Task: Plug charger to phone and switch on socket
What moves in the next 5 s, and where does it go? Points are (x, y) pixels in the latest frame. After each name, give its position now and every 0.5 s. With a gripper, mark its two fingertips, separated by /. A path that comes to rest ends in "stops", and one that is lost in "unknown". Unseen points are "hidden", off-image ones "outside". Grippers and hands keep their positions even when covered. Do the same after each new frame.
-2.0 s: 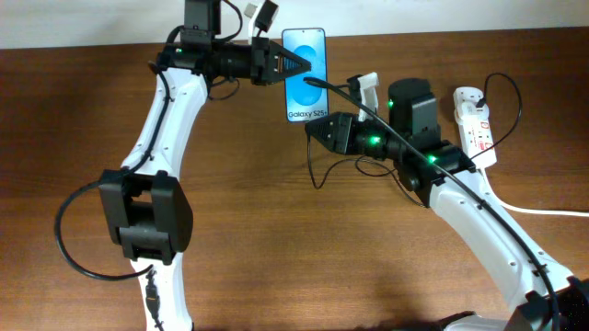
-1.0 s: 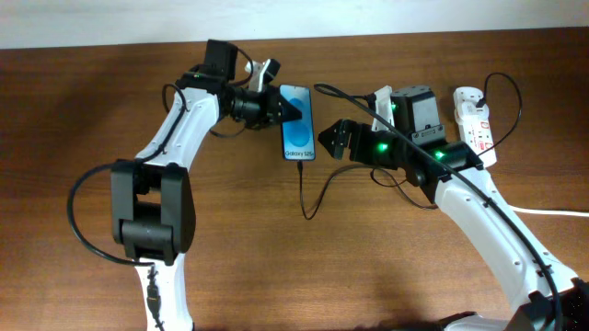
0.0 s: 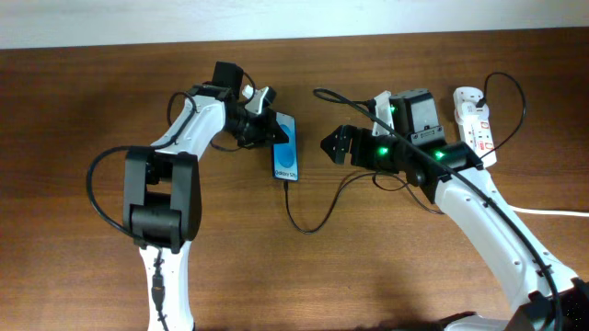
robot's left gripper: (287, 140)/(288, 140) (284, 142)/(287, 141) (277, 146)/(286, 143) (269, 148)/(282, 145) (261, 148)/(279, 144) (252, 146)/(272, 143) (186, 108)/(209, 101) (148, 84)/(193, 73) stops
robot's right gripper: (324, 144)/(359, 151) (324, 144)/(359, 151) (324, 143)/(358, 150) (324, 143)/(358, 150) (324, 143)/(359, 150) (324, 144)/(359, 151) (325, 147)/(360, 155) (325, 147)/(360, 155) (327, 150)/(362, 157) (409, 152)/(451, 172) (506, 159)/(539, 193)

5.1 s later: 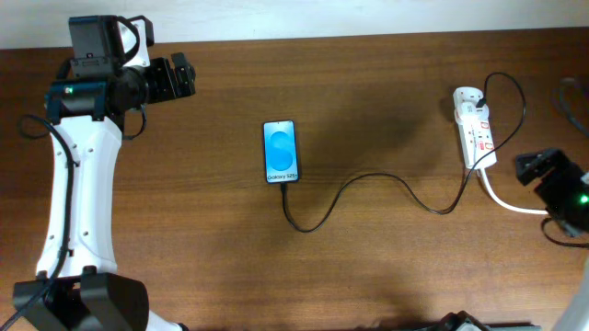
robot's right gripper: (517, 159)/(547, 195) (576, 108)/outside (587, 90)/outside (533, 116)/(558, 147) (494, 120)/(520, 146) (486, 121)/(515, 145) (485, 122)/(517, 145) (482, 126)/(514, 149) (493, 129)/(523, 155) (549, 96)/(575, 130) (483, 78)/(531, 84)

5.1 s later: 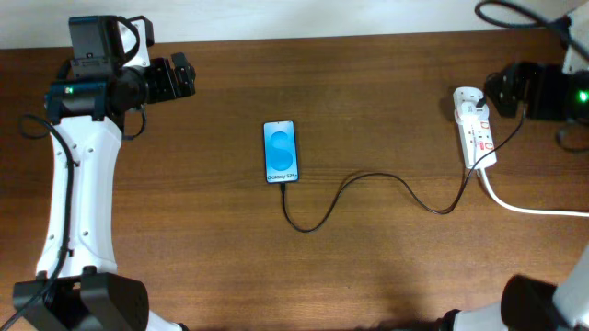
robot's left gripper: (147, 85)/(192, 74) (147, 85)/(192, 74) (147, 85)/(192, 74) (147, 85)/(192, 74) (147, 85)/(192, 74) (147, 85)/(192, 74) (147, 85)/(192, 74) (147, 92)/(193, 82) (153, 158)/(203, 163) (163, 203)/(212, 209) (159, 207)/(209, 212)
robot's right gripper: (487, 88)/(542, 91) (515, 116)/(587, 114) (505, 100)/(570, 101) (465, 68)/(528, 55) (419, 155)/(477, 132) (401, 207)/(449, 190) stops

